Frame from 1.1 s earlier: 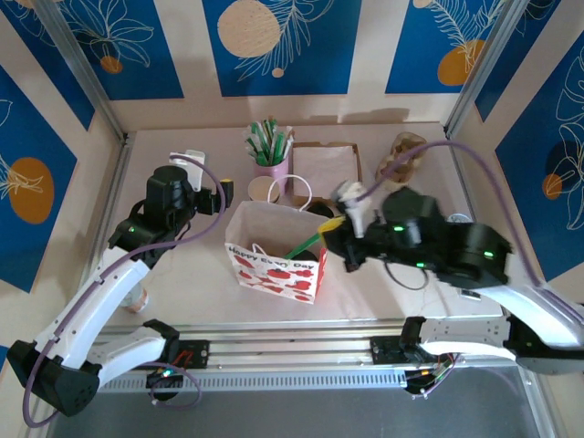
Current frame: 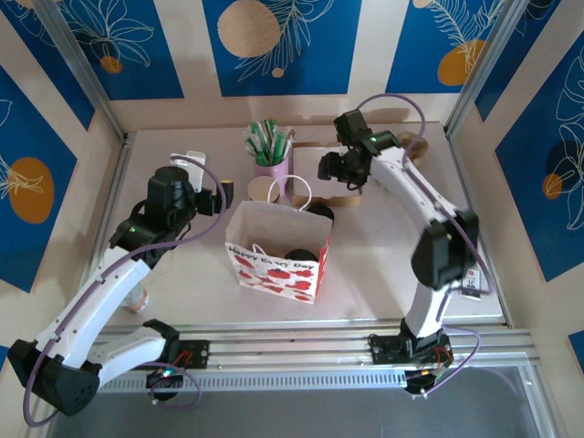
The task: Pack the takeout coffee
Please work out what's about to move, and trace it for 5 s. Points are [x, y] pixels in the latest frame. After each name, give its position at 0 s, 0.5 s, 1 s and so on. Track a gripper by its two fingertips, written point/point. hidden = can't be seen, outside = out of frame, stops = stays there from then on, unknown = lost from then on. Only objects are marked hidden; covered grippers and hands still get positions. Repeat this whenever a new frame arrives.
white paper napkin: [326, 171] [326, 171] [327, 171] [327, 171] [327, 168] [327, 167] [327, 167] [349, 132] [316, 175] [280, 211] [271, 224]
robot's right gripper: [326, 175]/[347, 177] [317, 167]/[335, 170] [326, 173]/[337, 175] [330, 174]/[335, 174] [328, 167]/[328, 167] [328, 156]/[329, 156] [326, 161]/[326, 161] [357, 133]/[357, 133] [333, 169]/[333, 169] [290, 220]/[290, 220] [289, 230]/[289, 230]

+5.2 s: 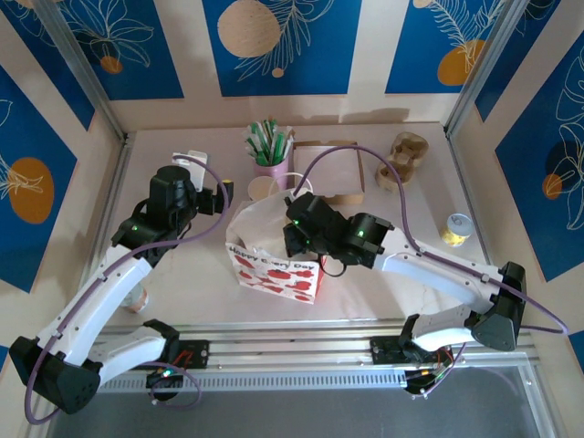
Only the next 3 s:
white paper napkin: [270, 228] [272, 228] [274, 233] [276, 239] stops
robot's left gripper: [188, 175]/[225, 182] [188, 175]/[225, 182] [188, 175]/[225, 182] [188, 175]/[225, 182] [184, 175]/[222, 181] [138, 178]/[177, 169] [151, 206]/[185, 201]
robot's right gripper: [290, 231]/[290, 231] [281, 227]/[294, 222] [271, 218]/[278, 215] [271, 235]/[278, 231] [281, 192]/[305, 181] [383, 179]/[418, 185] [383, 204]/[414, 210]

